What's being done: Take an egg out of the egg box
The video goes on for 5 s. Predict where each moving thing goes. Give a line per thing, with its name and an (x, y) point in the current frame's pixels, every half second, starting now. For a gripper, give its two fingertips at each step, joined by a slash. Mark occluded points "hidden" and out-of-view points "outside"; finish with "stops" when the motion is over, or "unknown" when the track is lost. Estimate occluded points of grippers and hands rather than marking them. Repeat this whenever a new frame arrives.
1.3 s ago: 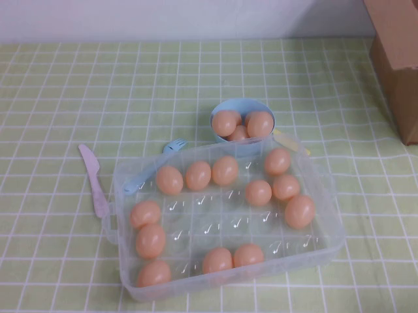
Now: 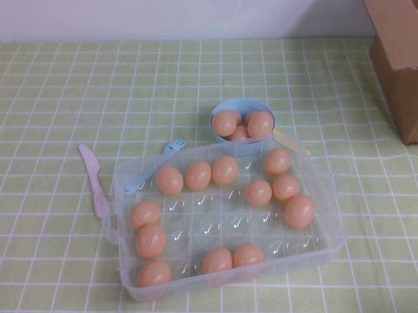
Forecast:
robot's right gripper: outside outside outside outside (387, 215)/(387, 215) (294, 183)/(299, 177) (246, 203)/(256, 165) (253, 206)/(259, 175) (236, 148)/(244, 128) (232, 77)/(248, 63) (239, 92)/(255, 79)

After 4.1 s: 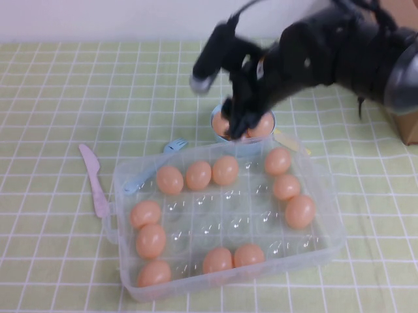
robot's right gripper: (229, 116)/(240, 96) (233, 85)/(248, 72) (240, 93)/(255, 81) (240, 101)/(255, 89) (238, 104)/(257, 88) (261, 50)/(264, 49) (353, 78)/(353, 78) (415, 163)/(415, 163) outside outside outside

